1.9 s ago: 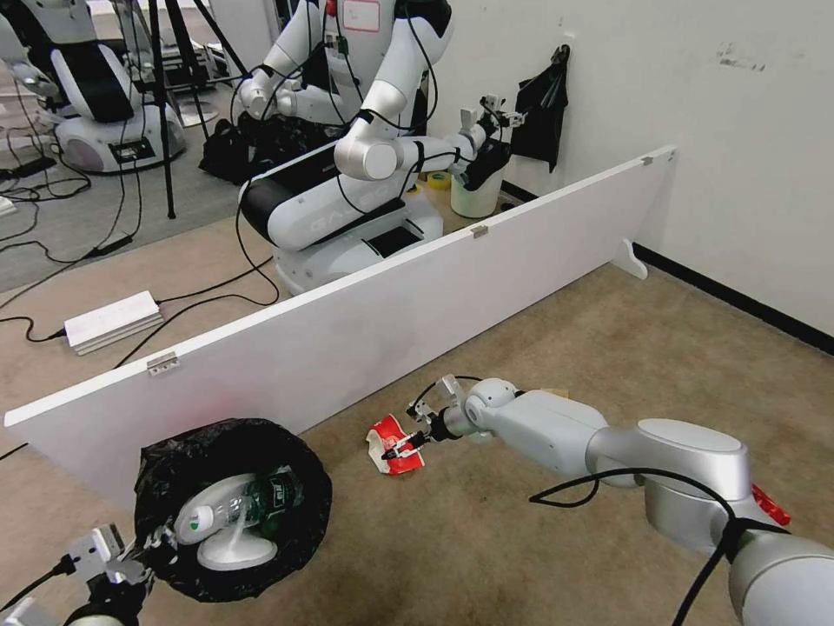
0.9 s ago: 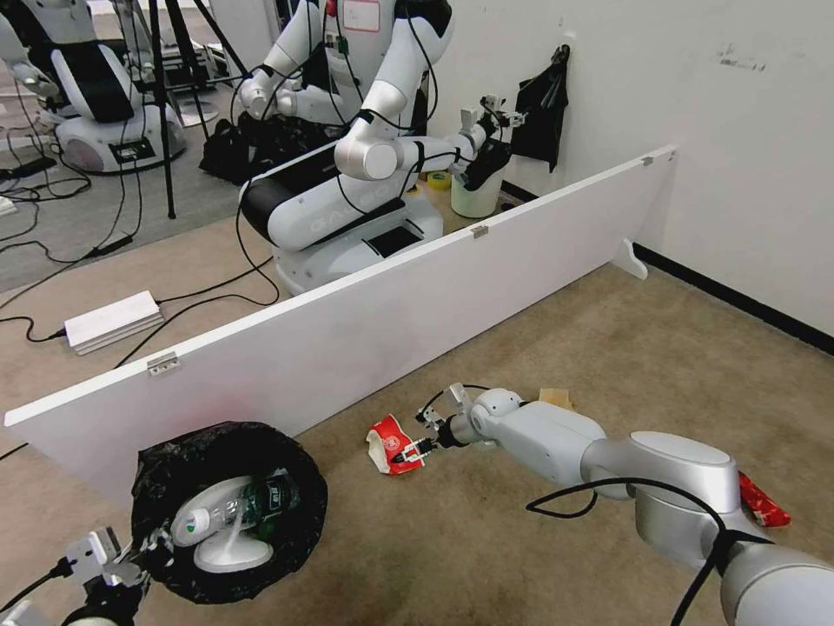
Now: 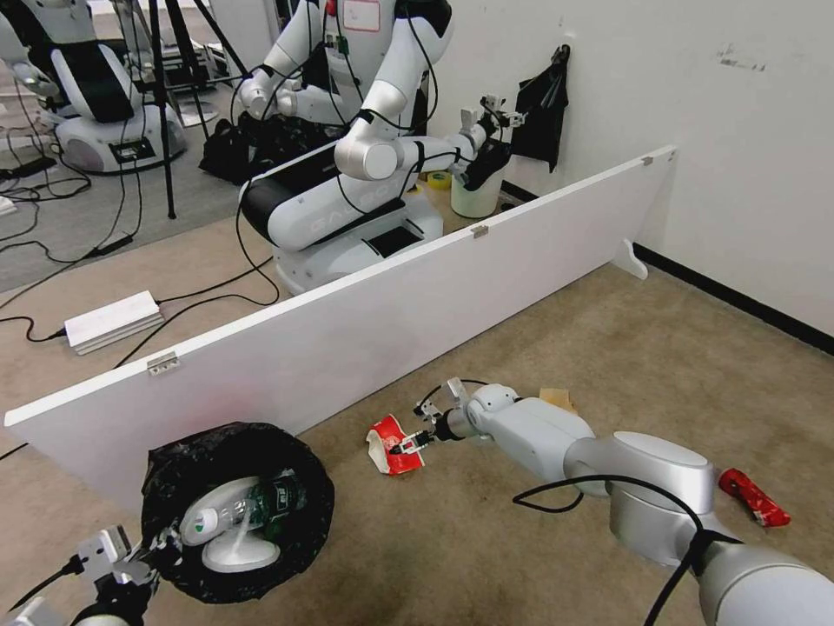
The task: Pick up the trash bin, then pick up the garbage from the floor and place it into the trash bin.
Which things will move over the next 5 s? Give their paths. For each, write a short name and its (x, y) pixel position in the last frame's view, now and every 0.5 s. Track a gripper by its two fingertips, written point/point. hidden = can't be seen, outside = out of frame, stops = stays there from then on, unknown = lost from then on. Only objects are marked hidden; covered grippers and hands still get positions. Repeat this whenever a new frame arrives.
robot's right gripper: (420, 437)/(392, 450) (416, 432)/(388, 447) (411, 433)/(384, 448) (407, 432)/(381, 448) (407, 439)/(379, 454) (409, 443)/(382, 459) (407, 447)/(380, 463) (404, 450)/(381, 464) (397, 455)/(388, 460) (392, 456)/(392, 456) (395, 449)/(395, 449)

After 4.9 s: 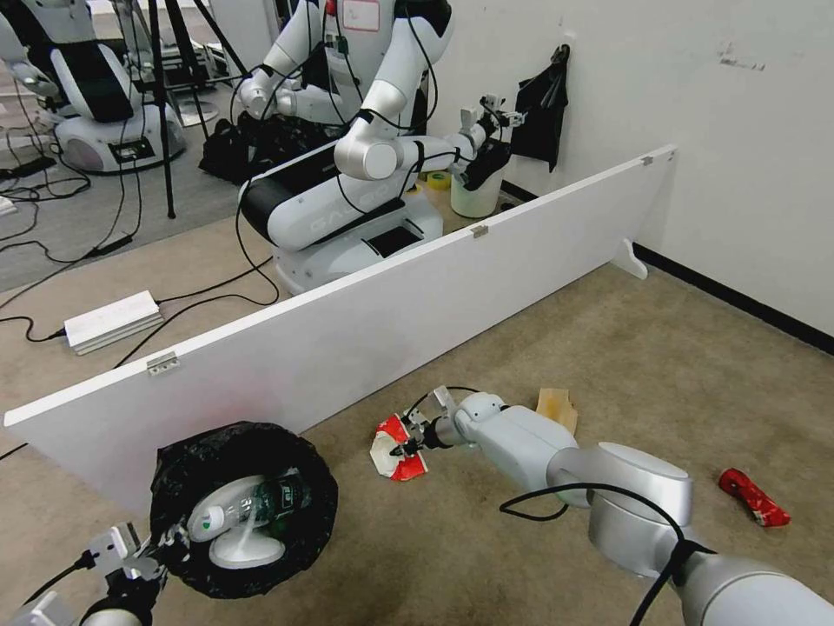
trash bin with black liner: (244, 509) (248, 503) (265, 502) (280, 498) (293, 491) (302, 488) (304, 490) (306, 490) (308, 485) (309, 482) (309, 475)
crushed red and white paper cup: (397, 450) (403, 437) (406, 428) (420, 412) (439, 392) (443, 360) (404, 343) (367, 346) (334, 381) (327, 411) (331, 435)
robot's left gripper: (186, 507)/(187, 507) (190, 500)/(190, 500) (203, 496)/(203, 496) (224, 493)/(224, 493) (236, 489)/(236, 489) (246, 476)/(246, 476) (247, 478)/(247, 478) (248, 479)/(248, 479) (252, 473)/(253, 473) (253, 469)/(254, 469) (252, 463)/(252, 463)
robot's right gripper: (393, 452)/(393, 452) (400, 438)/(400, 438) (399, 432)/(399, 432) (434, 413)/(434, 413) (443, 398)/(443, 398) (454, 372)/(454, 372) (422, 338)/(422, 338) (372, 351)/(372, 351) (348, 387)/(348, 387) (346, 423)/(346, 424) (349, 445)/(349, 446)

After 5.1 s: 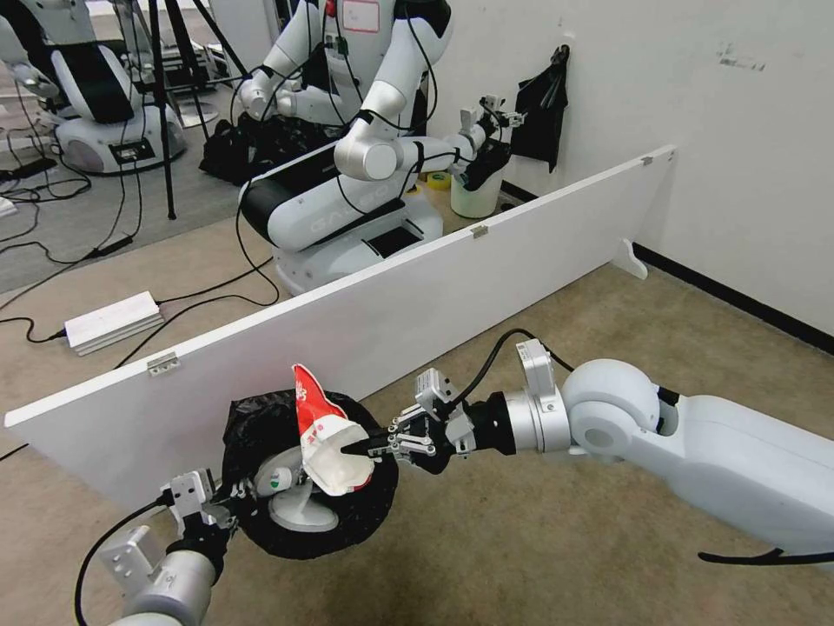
trash bin with black liner: (309, 473) (310, 464) (311, 462) (312, 459) (314, 459) (314, 460) (314, 457) (313, 453) (311, 453) (313, 458) (316, 461)
crushed red and white paper cup: (332, 440) (344, 445) (342, 443) (341, 440) (342, 443) (347, 449) (338, 451) (334, 452) (330, 453) (336, 459) (340, 463)
robot's right gripper: (350, 448)/(350, 448) (360, 452)/(360, 453) (356, 446)/(356, 447) (355, 447)/(355, 447) (357, 457)/(357, 457) (363, 459)/(363, 460) (364, 446)/(357, 470) (371, 432)/(357, 481) (374, 427)/(360, 476) (395, 407)/(380, 454) (415, 400)/(400, 448)

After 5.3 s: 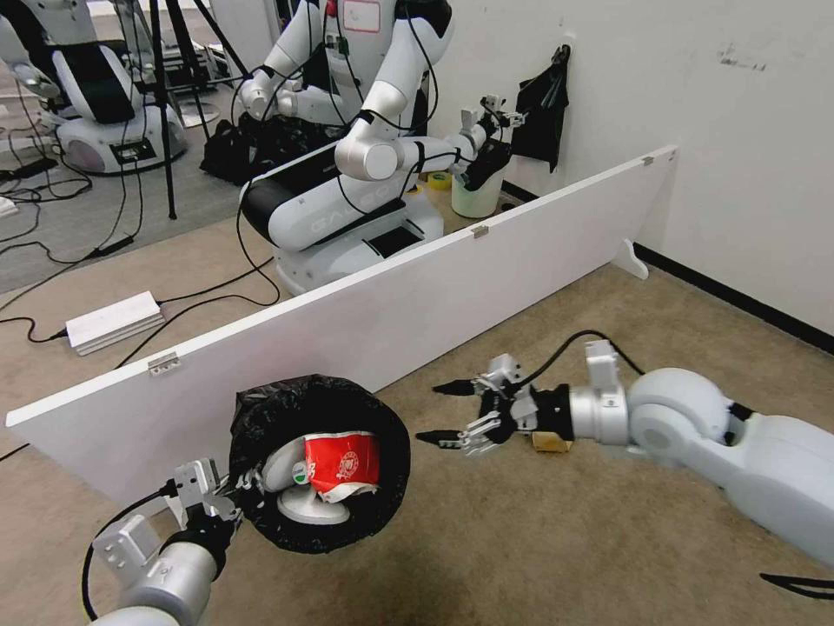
trash bin with black liner: (318, 463) (321, 466) (325, 469) (331, 471) (336, 473) (340, 475) stops
crushed red and white paper cup: (341, 464) (344, 468) (347, 471) (354, 474) (358, 477) (361, 480) stops
robot's left gripper: (262, 452)/(262, 452) (265, 457)/(265, 457) (266, 459)/(266, 459) (276, 460)/(276, 460) (281, 455)/(281, 455) stops
robot's right gripper: (435, 390)/(419, 437) (490, 364)/(469, 410) (526, 333)/(497, 374) (573, 321)/(538, 363) (614, 330)/(571, 374) (638, 347)/(591, 390) (651, 346)/(601, 387) (654, 347)/(602, 387) (660, 348)/(606, 388) (665, 351)/(610, 391) (665, 354)/(613, 392)

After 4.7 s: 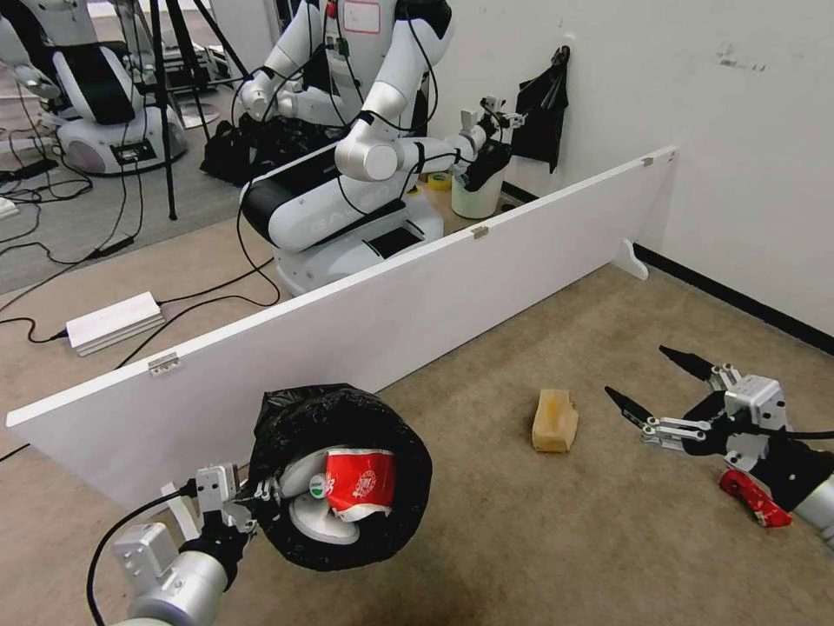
trash bin with black liner: (340, 476) (343, 477) (344, 483) (345, 486) (355, 497) (360, 499) (362, 501) (368, 506) (375, 507) (385, 507) (394, 511)
crushed red and white paper cup: (360, 483) (362, 484) (365, 488) (366, 492) (375, 504) (378, 507) (380, 510) (385, 515) (391, 516) (400, 519) (410, 524)
robot's left gripper: (281, 457)/(282, 457) (284, 458)/(284, 458) (284, 458)/(284, 458) (286, 460)/(286, 460) (296, 465)/(296, 465) (299, 468)/(300, 468) (301, 470)/(301, 470) (306, 473)/(306, 473) (315, 473)/(316, 473) (321, 471)/(321, 471) (331, 476)/(332, 476)
robot's right gripper: (667, 351)/(612, 391) (665, 353)/(617, 389) (673, 350)/(618, 389) (666, 355)/(612, 398) (675, 351)/(622, 392) (665, 345)/(615, 381) (653, 349)/(605, 381) (657, 354)/(608, 383) (657, 365)/(607, 390) (650, 370)/(600, 383) (633, 391)/(587, 393)

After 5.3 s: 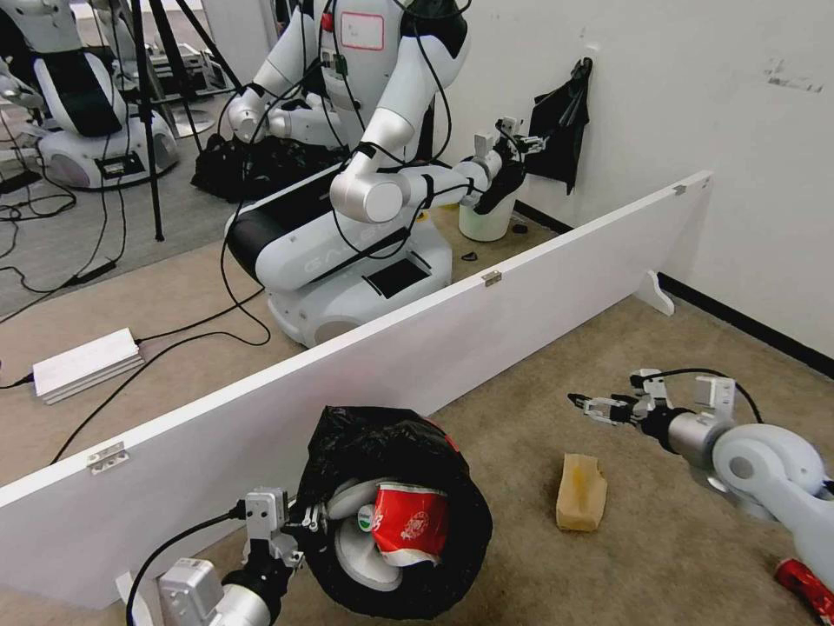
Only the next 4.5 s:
trash bin with black liner: (394, 511) (396, 514) (388, 509) (382, 506) (379, 505) stops
crushed red and white paper cup: (409, 523) (410, 526) (404, 521) (399, 518) (395, 516) stops
robot's right gripper: (613, 396)/(570, 394) (610, 411)/(567, 406) (594, 423)/(553, 416) (589, 424)/(548, 420) (595, 442)/(553, 437) (584, 452)/(543, 444) (590, 454)/(548, 445) (628, 472)/(584, 461) (625, 484)/(580, 473) (620, 490)/(576, 477)

